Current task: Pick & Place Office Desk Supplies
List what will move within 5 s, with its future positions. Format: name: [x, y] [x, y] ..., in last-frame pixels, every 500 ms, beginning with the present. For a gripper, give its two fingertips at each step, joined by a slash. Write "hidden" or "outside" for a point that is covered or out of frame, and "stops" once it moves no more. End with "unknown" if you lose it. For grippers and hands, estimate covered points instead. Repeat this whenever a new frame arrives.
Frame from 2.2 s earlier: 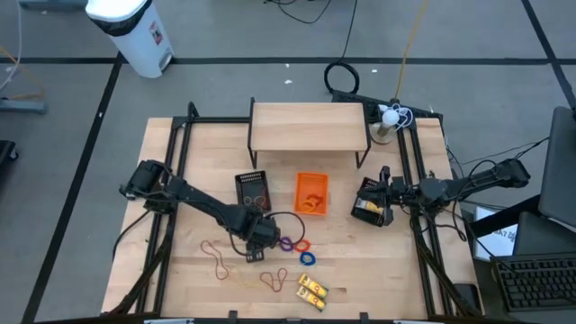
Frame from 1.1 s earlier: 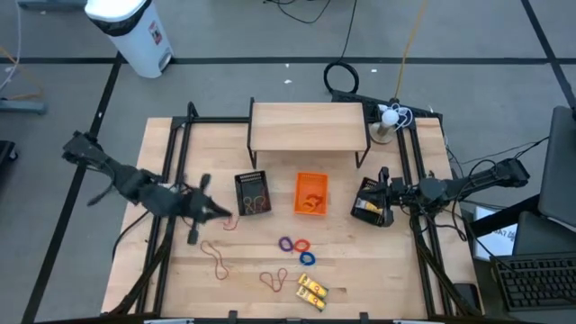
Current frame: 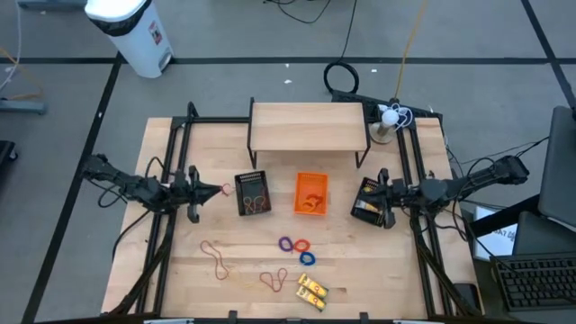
red rubber band: [227, 190] [228, 181] [246, 186] hidden hidden hidden [258, 195] stops
robot's left gripper: [221, 188]/[221, 188] [216, 167]/[216, 167] [245, 188]/[245, 188] [253, 197]/[253, 197] [253, 196]/[257, 204] [240, 164]/[245, 178] [225, 176]/[225, 177] [227, 184]/[227, 184] [230, 189]/[230, 189] [232, 190]/[232, 190] [267, 228]/[267, 229]

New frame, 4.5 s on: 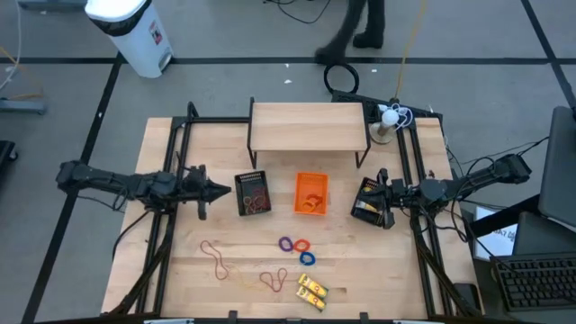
purple hair tie: [286, 244] [286, 244] [286, 244] hidden hidden hidden [242, 192] [237, 179] [255, 175] [296, 187] [308, 201]
robot's left gripper: [232, 190]/[232, 190] [267, 228]/[267, 229] [283, 240]/[280, 247] [285, 243]/[281, 250] [281, 248]/[280, 249] [274, 224]/[274, 224] [243, 195]/[243, 196] [234, 186]/[234, 186] [253, 178]/[253, 178] [302, 192]/[302, 192] [308, 198]/[309, 202]

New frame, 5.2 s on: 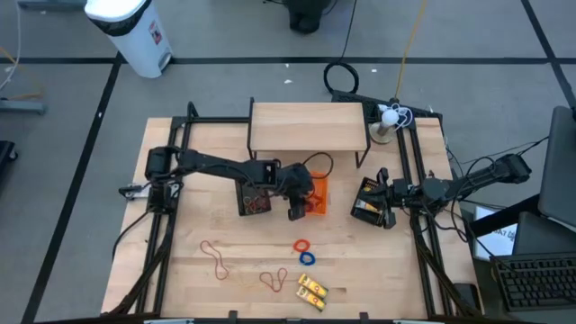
yellow glue stick: [313, 286] [313, 286] [313, 286] [313, 286] [313, 286] [313, 286] [313, 286] [315, 283] [316, 281] [319, 278] [324, 272]
robot's left gripper: [308, 194]/[309, 203] [285, 171]/[285, 184] [238, 188]/[238, 188] [237, 195]/[237, 195] stops
robot's right gripper: [357, 198]/[356, 198] [356, 199]/[356, 199] [354, 198]/[354, 198] [353, 200]/[353, 200] [329, 236]/[329, 235] [317, 275]/[318, 260] [310, 290]/[311, 274] [309, 291]/[313, 278] [317, 283]/[321, 273] [325, 273]/[328, 266] [320, 276]/[321, 270]

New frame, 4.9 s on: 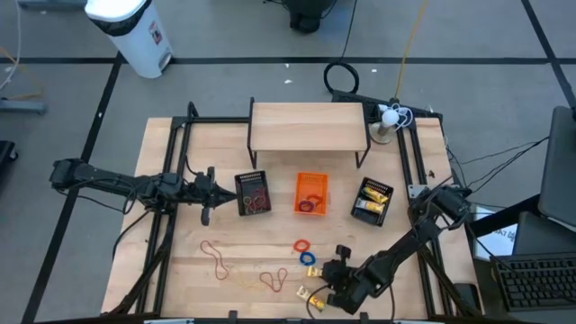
yellow glue stick: [323, 274] [329, 265] [355, 223] [370, 197] hidden hidden [372, 212] stops
robot's left gripper: [237, 196]/[237, 197] [237, 196]/[237, 197] [237, 196]/[237, 197] [237, 193]/[237, 195] [237, 193]/[237, 195] [237, 193]/[237, 194] [236, 183]/[236, 185] [237, 181]/[237, 181] [231, 174]/[231, 174] [224, 177]/[224, 177] [229, 201]/[229, 206]
robot's right gripper: [319, 276]/[320, 272] [324, 269]/[325, 264] [355, 222]/[356, 218] [373, 205]/[375, 201] [377, 213]/[379, 207] [375, 215]/[381, 201] [358, 194]/[358, 191] [359, 195]/[359, 195] [358, 203]/[358, 203] [354, 200]/[354, 200] [353, 195]/[353, 195]

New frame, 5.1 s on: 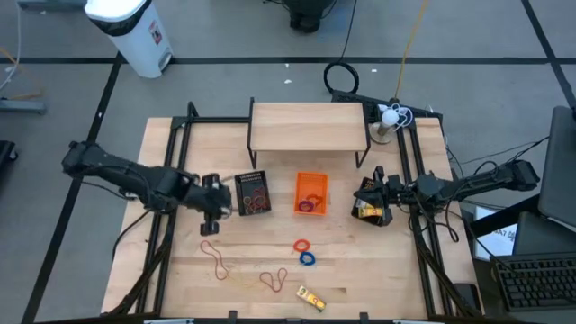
long red rubber band: [215, 260] [215, 260] [215, 260] hidden hidden [207, 249] [211, 222] [210, 218] [216, 202] [238, 194] [254, 199]
robot's left gripper: [227, 206]/[227, 214] [214, 231]/[213, 244] [210, 239]/[206, 251] [215, 249]/[209, 260] [212, 256]/[212, 257] [210, 242]/[210, 242] [208, 223]/[207, 223] [205, 222]/[205, 222] [208, 195]/[208, 195] [233, 190]/[233, 190] [247, 191]/[247, 191]

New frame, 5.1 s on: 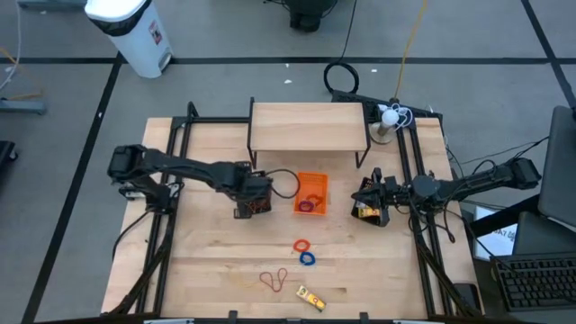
blue hair tie: [307, 258] [307, 258] [307, 258] [307, 258] [307, 258] [307, 258] [307, 258] [307, 258] [310, 261] [320, 253] [338, 225]
robot's left gripper: [247, 192]/[247, 192] [248, 193]/[248, 200] [246, 185]/[246, 198] [232, 195]/[232, 196] [230, 200]/[230, 200] [231, 196]/[231, 197] [232, 194]/[232, 195] [232, 194]/[232, 195] [232, 194]/[232, 195] [232, 194]/[232, 195] [231, 184]/[231, 185]
robot's right gripper: [351, 197]/[351, 196] [351, 197]/[351, 197] [351, 197]/[351, 197] [351, 197]/[351, 197] [351, 196]/[351, 196] [327, 219]/[327, 219] [305, 252]/[305, 247] [307, 260]/[309, 252] [308, 255]/[309, 254] [310, 261]/[310, 260] [335, 219]/[335, 218]

